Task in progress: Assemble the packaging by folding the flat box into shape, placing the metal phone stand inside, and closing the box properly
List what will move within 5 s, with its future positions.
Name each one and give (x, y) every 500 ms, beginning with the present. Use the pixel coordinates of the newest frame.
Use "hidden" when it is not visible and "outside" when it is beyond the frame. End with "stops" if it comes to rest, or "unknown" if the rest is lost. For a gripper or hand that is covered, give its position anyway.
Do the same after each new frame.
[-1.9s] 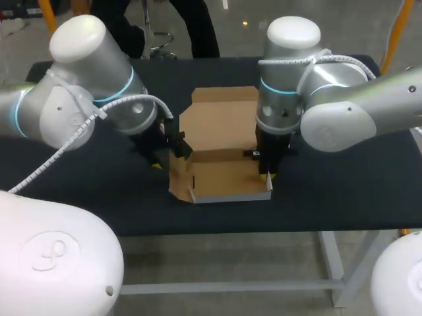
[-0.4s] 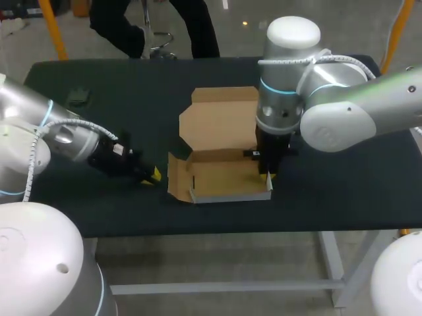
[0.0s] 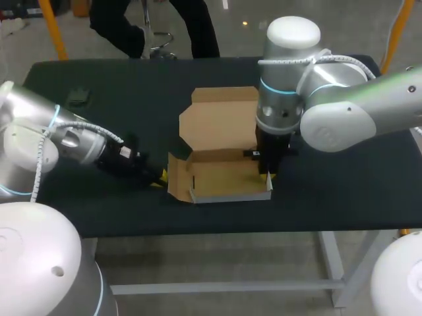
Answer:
robot's left gripper: (162, 180) (170, 178) (179, 173) (183, 170) (186, 171) (190, 171) (194, 173) stops

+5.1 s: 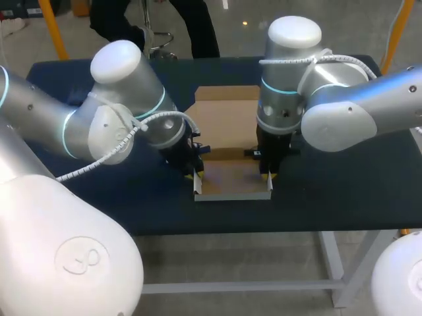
cardboard box: (229, 143) (229, 143) (227, 142) (225, 141) (224, 141) (222, 140) (220, 141) (216, 141) (207, 140) stops
robot's left gripper: (195, 173) (195, 173) (194, 173) (194, 174) (193, 174) (191, 172) (186, 172) (180, 172) (172, 171) stops
robot's right gripper: (270, 176) (270, 176) (270, 176) (267, 173) (272, 170) (287, 168) (298, 171) (298, 170) (311, 178) (318, 178) (318, 179)

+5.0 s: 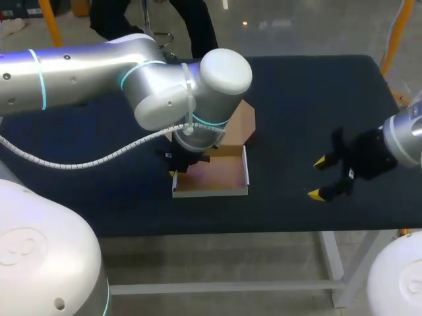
robot's left gripper: (175, 171) (172, 171) (175, 171) (170, 173) (170, 172) (175, 169) (165, 173) (144, 178) (129, 173) (125, 166) (120, 157)
robot's right gripper: (318, 179) (317, 179) (317, 179) (316, 178) (315, 178) (315, 178) (319, 177) (331, 172) (347, 168) (358, 166) (368, 162)

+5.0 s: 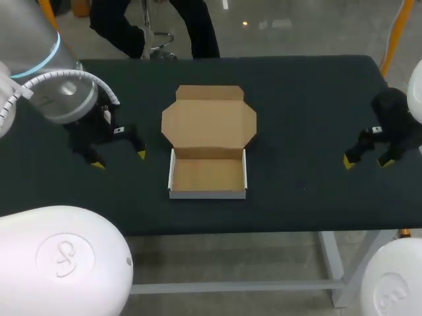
robot's left gripper: (120, 157) (117, 156) (113, 158) (107, 158) (100, 154) (91, 154) (84, 154) (82, 153) (82, 153) (83, 153) (80, 148)

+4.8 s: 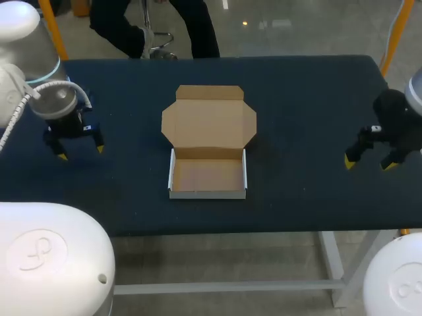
robot's left gripper: (81, 151) (78, 144) (70, 138) (67, 133) (66, 128) (68, 122) (70, 117) (72, 112) (73, 109) (73, 106) (75, 103)

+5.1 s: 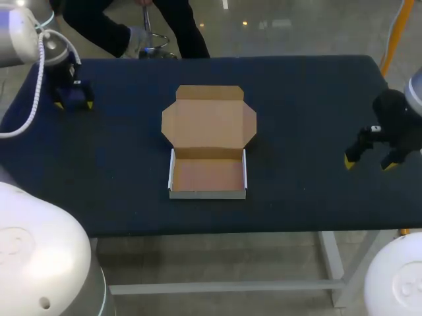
dark metal phone stand: (78, 97) (78, 97) (78, 97) (78, 97) (77, 96) (75, 93) (71, 92) (72, 95) (76, 99) (81, 102) (86, 105)
robot's left gripper: (75, 103) (77, 101) (77, 99) (77, 97) (77, 95) (76, 93) (72, 92) (74, 96) (77, 100) (80, 101) (85, 104)
robot's right gripper: (369, 164) (369, 164) (369, 164) (369, 164) (369, 164) (369, 164) (369, 162) (356, 157) (348, 164) (341, 168) (340, 168)

